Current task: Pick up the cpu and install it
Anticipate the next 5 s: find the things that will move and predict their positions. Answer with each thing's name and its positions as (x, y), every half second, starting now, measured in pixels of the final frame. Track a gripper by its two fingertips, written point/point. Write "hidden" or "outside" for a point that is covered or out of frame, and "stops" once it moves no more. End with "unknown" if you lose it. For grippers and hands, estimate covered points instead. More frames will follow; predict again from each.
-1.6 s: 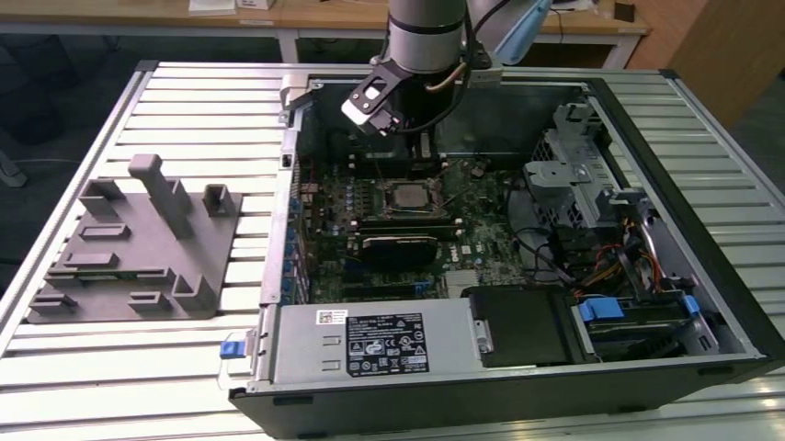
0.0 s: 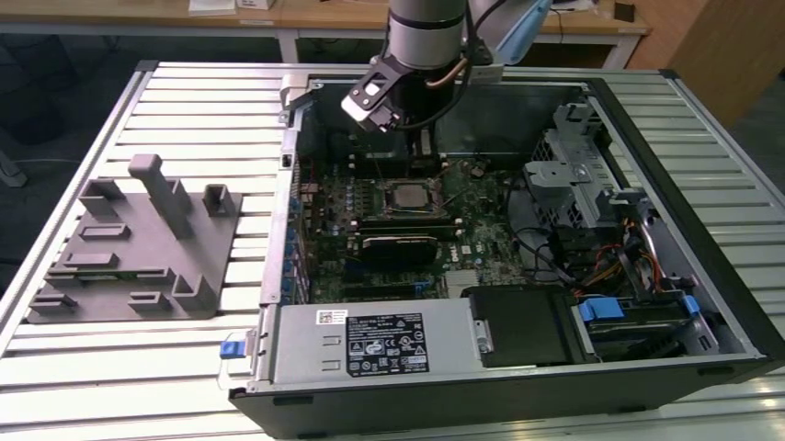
gripper: (415, 175)/(415, 175) (415, 173)/(415, 173) (415, 170)/(415, 170) (416, 167)/(416, 167) (416, 166)/(416, 165) (416, 166)/(416, 165) (419, 166)/(419, 165) (422, 165)/(422, 165) (425, 165)/(425, 165) stops

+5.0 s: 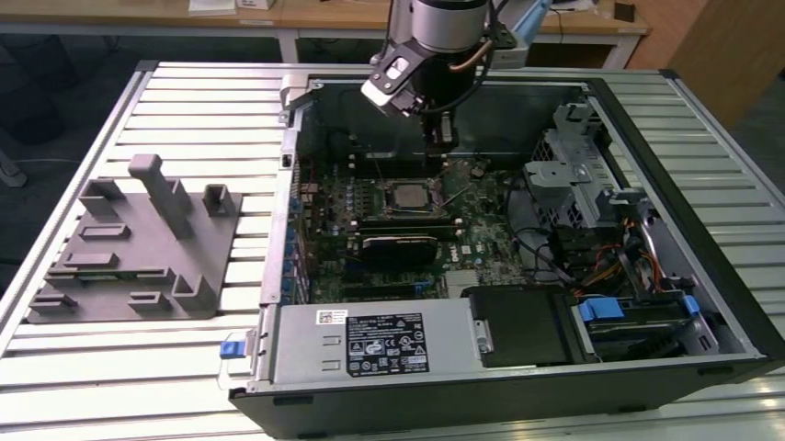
gripper: (431, 165)/(431, 165) (435, 165)/(434, 164) (438, 165)/(438, 164) (441, 164)/(441, 164) (445, 164)/(445, 164) (448, 164)/(448, 163) (451, 163)/(451, 163) (455, 163)/(455, 163) (460, 163)/(460, 162) (465, 162)/(465, 162) (472, 162)/(472, 161)

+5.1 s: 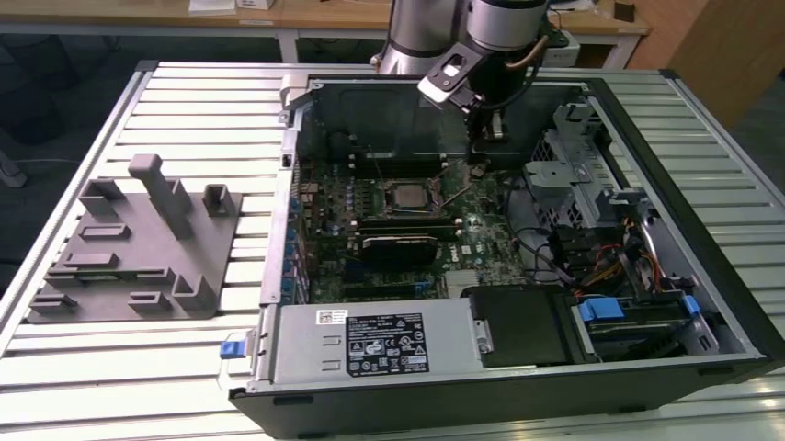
metal CPU socket cover plate: (453, 186) (452, 186) (451, 185) (451, 184) (450, 184) (446, 183) (442, 182) (437, 182) (425, 188) (411, 196) (411, 197)
gripper: (473, 162)/(473, 161) (476, 163)/(476, 163) (480, 165)/(479, 165) (480, 168)/(480, 168) (479, 171)/(479, 170) (475, 171)/(475, 171) (467, 172)/(467, 171) (454, 172)/(454, 172) (440, 172)/(440, 172) (435, 172)/(435, 172) (434, 172)/(434, 172)

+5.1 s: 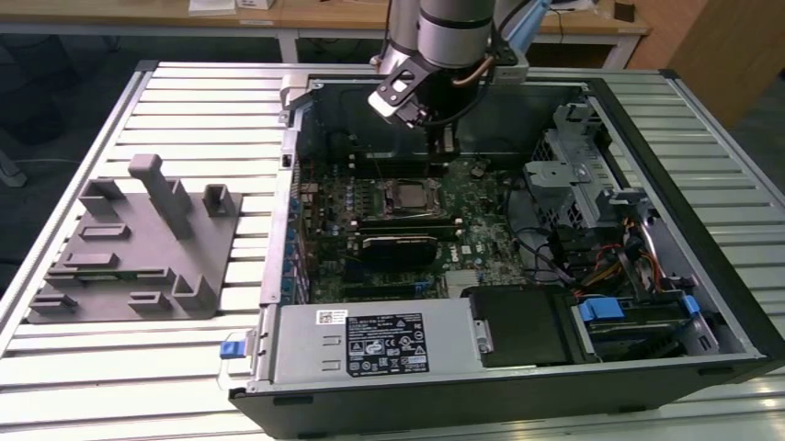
gripper: (433, 173)/(433, 172) (431, 174)/(431, 174) (430, 174)/(430, 174) (428, 175)/(428, 174) (426, 176)/(426, 176) (423, 178)/(423, 178) (421, 180)/(421, 180) (419, 182)/(419, 182) stops

